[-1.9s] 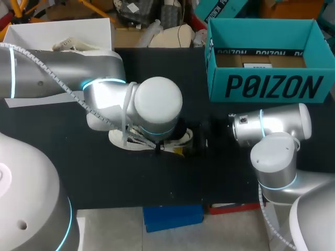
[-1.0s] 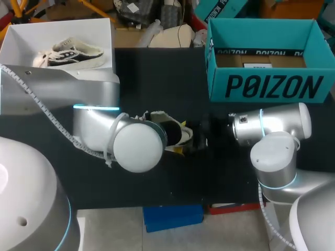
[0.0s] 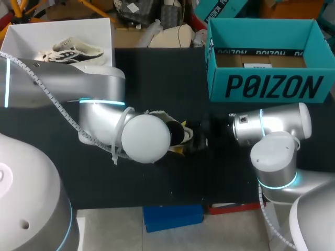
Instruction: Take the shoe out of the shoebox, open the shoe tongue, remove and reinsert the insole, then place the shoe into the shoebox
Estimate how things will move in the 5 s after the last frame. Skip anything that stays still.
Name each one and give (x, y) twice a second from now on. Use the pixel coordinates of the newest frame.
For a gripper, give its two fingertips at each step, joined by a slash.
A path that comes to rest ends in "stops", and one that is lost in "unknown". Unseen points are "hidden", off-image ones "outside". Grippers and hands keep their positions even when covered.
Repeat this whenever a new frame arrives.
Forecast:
blue and white insole: hidden hidden (159, 132) (160, 133) (162, 133) (164, 132) (169, 128) (175, 123) (180, 118) (180, 96) (180, 88)
robot's left gripper: (158, 135)/(158, 137) (160, 132)/(160, 133) (160, 125)/(160, 125) (165, 129)/(165, 129) (168, 125)/(168, 136) (175, 126)/(175, 135) (182, 128)/(182, 134) (185, 129)/(185, 131) (199, 114)/(199, 117) (201, 82)/(200, 85) (196, 79)/(195, 81)

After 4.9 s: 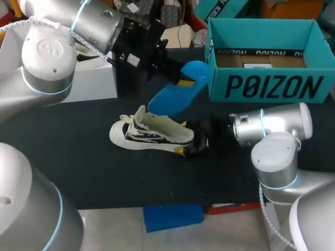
blue and white insole: (178, 90) (187, 82) (187, 74) (179, 65) (176, 63) stops
robot's left gripper: (196, 79)/(195, 81) (200, 60)/(199, 62) (197, 43)/(196, 44) (187, 30)/(186, 31) (183, 26)/(181, 27) stops
robot's right gripper: (174, 150)/(176, 132) (174, 150)/(176, 132) (174, 150)/(176, 132) (174, 150)/(176, 132) (174, 150)/(176, 132) (179, 151)/(181, 131) (186, 150)/(188, 130) (185, 143)/(187, 123) (181, 145)/(183, 124) (177, 148)/(178, 127) (175, 150)/(177, 129)

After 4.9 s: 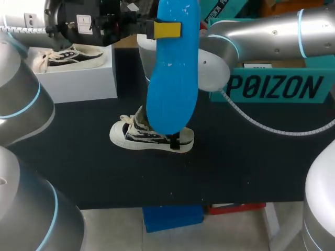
robot's right gripper: (176, 150)/(177, 129) (174, 150)/(176, 129) (175, 148)/(178, 127) (179, 146)/(183, 125) (180, 145)/(182, 123) (180, 147)/(182, 125) (179, 149)/(181, 127) (178, 151)/(180, 130) (179, 152)/(181, 131) (183, 151)/(185, 130) (186, 142)/(188, 121)

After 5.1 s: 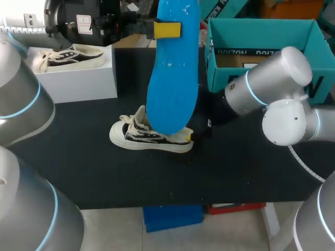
black and white canvas shoe: (152, 132) (152, 132) (152, 132) (152, 132) (152, 132) (151, 134) (151, 135) (150, 134) (160, 117) (161, 105) (162, 110)
robot's right gripper: (186, 140)/(188, 118) (179, 131)/(179, 110) (166, 129)/(167, 109) (160, 131)/(161, 111) (155, 135)/(158, 117) (153, 131)/(154, 127) (155, 129)/(155, 129) (154, 128)/(154, 128) (167, 112)/(167, 112) (171, 102)/(171, 102) (173, 108)/(174, 107)

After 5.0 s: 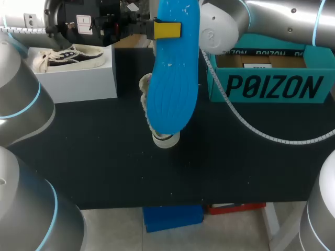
black and white canvas shoe: (162, 110) (166, 115) (169, 117) (170, 117) stops
blue and white insole: (174, 62) (174, 62) (174, 62) (174, 62) (174, 62) (174, 62) (174, 62) (174, 62) (178, 66) (183, 71) (188, 75)
robot's left gripper: (182, 26)/(181, 27) (182, 26)/(181, 27) (182, 26)/(181, 27) (182, 26)/(181, 27) (182, 26)/(181, 27) (182, 26)/(181, 27) (182, 26)/(181, 27) (182, 26)/(181, 27) (182, 26)/(181, 27) (188, 33)/(187, 35) (193, 55)/(191, 58)
robot's right gripper: (173, 108)/(174, 107) (178, 113)/(178, 113) (180, 116)/(181, 116) (176, 112)/(187, 113) (166, 99)/(191, 105) (172, 96)/(194, 106) (176, 88)/(194, 102) (180, 78)/(189, 97) (185, 74)/(188, 94) stops

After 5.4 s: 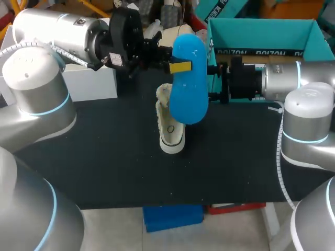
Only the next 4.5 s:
blue and white insole: (189, 79) (185, 92) (177, 110) (172, 117) (162, 122) (160, 123) (158, 121) (158, 117) (159, 111) (160, 105)
robot's left gripper: (194, 60)/(192, 62) (188, 79)/(187, 82) (180, 108)/(179, 111) (177, 114)/(177, 118) (161, 135)/(160, 138) (164, 140)/(164, 143) (161, 146)/(161, 147) (162, 138)/(162, 139) (164, 125)/(164, 126) (164, 125)/(164, 126)
robot's right gripper: (185, 74)/(189, 94) (185, 74)/(189, 94) (185, 74)/(189, 94) (185, 74)/(189, 94) (185, 74)/(189, 94) (185, 74)/(189, 94) (185, 74)/(189, 94) (185, 74)/(189, 94) (185, 74)/(189, 94) (179, 81)/(183, 98)

